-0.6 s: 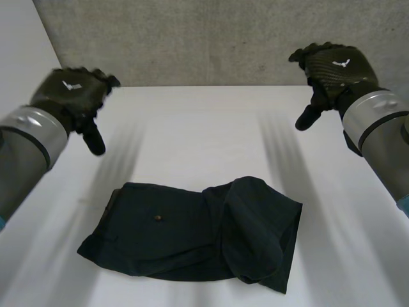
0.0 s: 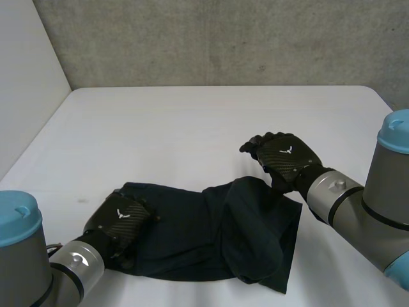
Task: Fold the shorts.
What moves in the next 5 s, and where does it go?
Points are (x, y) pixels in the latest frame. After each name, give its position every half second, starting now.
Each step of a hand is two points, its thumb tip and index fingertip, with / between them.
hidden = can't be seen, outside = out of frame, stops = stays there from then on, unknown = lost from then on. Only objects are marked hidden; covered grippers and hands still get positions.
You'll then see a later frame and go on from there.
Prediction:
dark green shorts: (197, 232) (200, 214) (203, 195) (204, 184) (204, 183) (198, 164) (184, 105) (198, 95) (183, 59) (206, 157) (208, 184)
left robot hand: (128, 265)/(155, 214) (168, 237)/(199, 184) (207, 210)/(242, 153) (197, 213)/(227, 156) (130, 243)/(145, 197) (125, 183)/(137, 157) (84, 64)/(94, 37) (106, 36)/(109, 13) (93, 56)/(98, 35) (102, 212)/(119, 179) (125, 160)/(139, 133)
right robot hand: (272, 200)/(242, 150) (286, 187)/(263, 135) (301, 175)/(285, 119) (302, 191)/(288, 137) (288, 234)/(268, 192) (295, 189)/(278, 161) (318, 84)/(301, 56) (292, 47)/(280, 25) (281, 65)/(269, 40) (289, 200)/(268, 176) (291, 201)/(275, 180)

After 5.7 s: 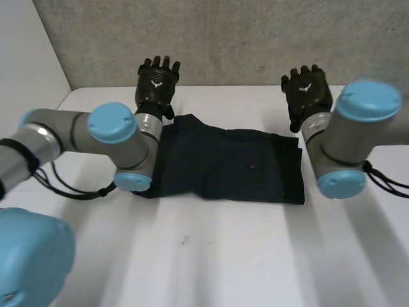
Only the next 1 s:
dark green shorts: (220, 164) (231, 168) (242, 172)
left robot hand: (171, 116)/(177, 63) (153, 140)/(160, 83) (136, 163)/(143, 102)
right robot hand: (294, 130)/(284, 77) (312, 149)/(302, 107) (330, 168)/(320, 136)

